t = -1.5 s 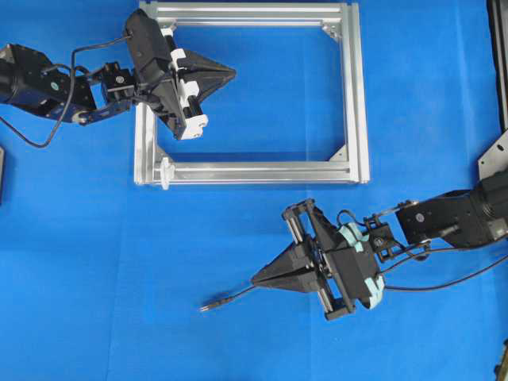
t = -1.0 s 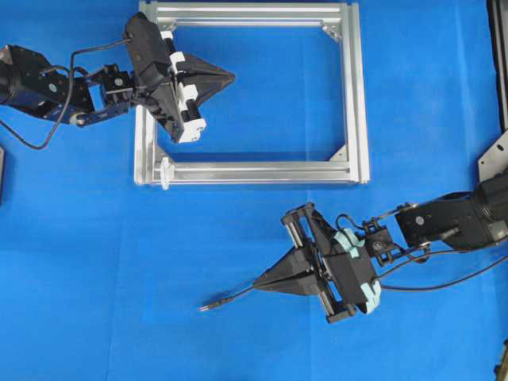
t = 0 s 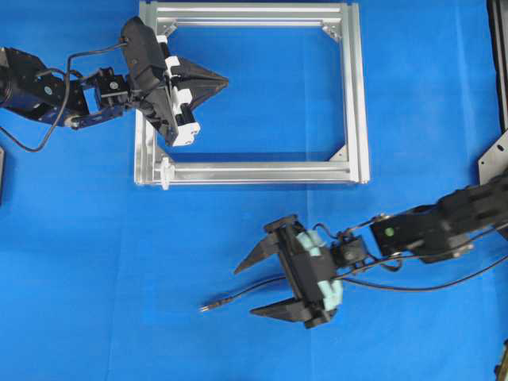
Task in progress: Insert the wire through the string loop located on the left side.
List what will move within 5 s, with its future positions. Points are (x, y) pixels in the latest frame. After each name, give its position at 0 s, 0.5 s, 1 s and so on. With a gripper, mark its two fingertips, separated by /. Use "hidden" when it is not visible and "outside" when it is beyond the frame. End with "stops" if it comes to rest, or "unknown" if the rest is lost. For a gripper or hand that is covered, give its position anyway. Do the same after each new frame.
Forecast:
black wire with plug: (354, 283) (354, 283) (354, 283) (354, 281) (354, 279) (356, 276) (356, 276) (356, 276) (354, 264) (352, 236) (349, 209)
robot's right gripper: (255, 319)/(238, 271) (245, 320)/(229, 275) (244, 314)/(233, 280) (239, 294)/(239, 293) (240, 291)/(240, 290) (246, 285)/(246, 284) (247, 284)/(247, 283) (247, 284)/(247, 283) (246, 283)/(246, 282) (237, 228)/(237, 227) (236, 173)/(236, 171)

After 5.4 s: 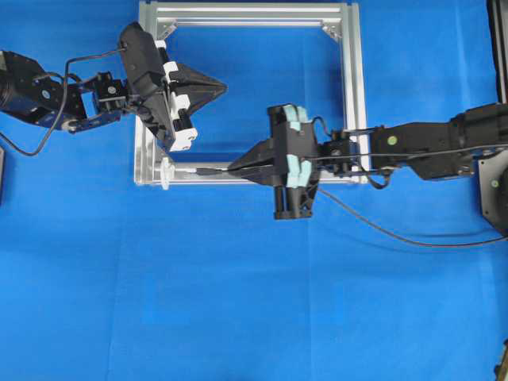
black wire with plug: (347, 208) (339, 214) (337, 215) (337, 215) (335, 215) (328, 214) (319, 211) stops
robot's left gripper: (225, 87)/(226, 90) (225, 87)/(226, 90) (225, 87)/(226, 90) (225, 87)/(226, 90) (225, 87)/(226, 90) (225, 87)/(226, 90) (225, 87)/(226, 90) (222, 87)/(224, 90) (176, 89)/(177, 92) (139, 86)/(141, 89) (145, 133)/(145, 136)
robot's right gripper: (232, 172)/(232, 171) (210, 173)/(210, 172) (210, 173)/(210, 172) (210, 173)/(210, 172) (210, 173)/(210, 172) (196, 173)/(196, 172) (175, 172)/(175, 171) stops

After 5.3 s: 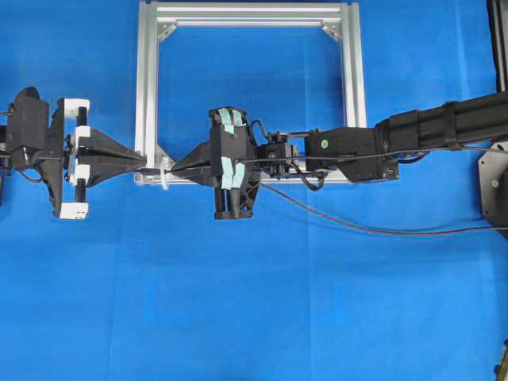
black wire with plug: (317, 212) (317, 212) (317, 212) (317, 212) (317, 212) (317, 212) (317, 211) (317, 210) (311, 209) (296, 216) (277, 224)
robot's left gripper: (142, 161)/(142, 164) (142, 159)/(142, 171) (142, 141)/(141, 193) (150, 149)/(149, 198) (150, 150)/(149, 198) (150, 155)/(150, 191) (151, 165)/(151, 173) (148, 164)/(148, 172) (142, 164)/(142, 172) (111, 164)/(111, 171) (74, 156)/(73, 164)
robot's right gripper: (173, 172)/(173, 171) (173, 172)/(173, 171) (173, 172)/(173, 171) (173, 172)/(173, 171) (173, 172)/(173, 171) (173, 172)/(173, 171) (173, 171)/(173, 170) (172, 185)/(173, 159) (171, 199)/(173, 147) (179, 201)/(181, 150) (180, 200)/(182, 149)

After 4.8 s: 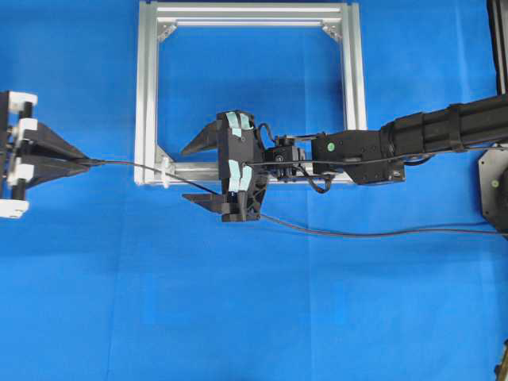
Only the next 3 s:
black wire with plug: (284, 224) (272, 224) (270, 225) (271, 225) (275, 225) stops
robot's left gripper: (88, 160)/(88, 168) (57, 155)/(56, 163) (63, 155)/(62, 164) (65, 133)/(60, 188) (64, 131)/(58, 185) (59, 120)/(53, 177) (59, 118)/(52, 176)
robot's right gripper: (180, 201)/(183, 150) (179, 201)/(181, 149) (179, 201)/(181, 149) (179, 201)/(181, 149) (174, 196)/(176, 142) (176, 178)/(179, 118) (179, 175)/(182, 114)

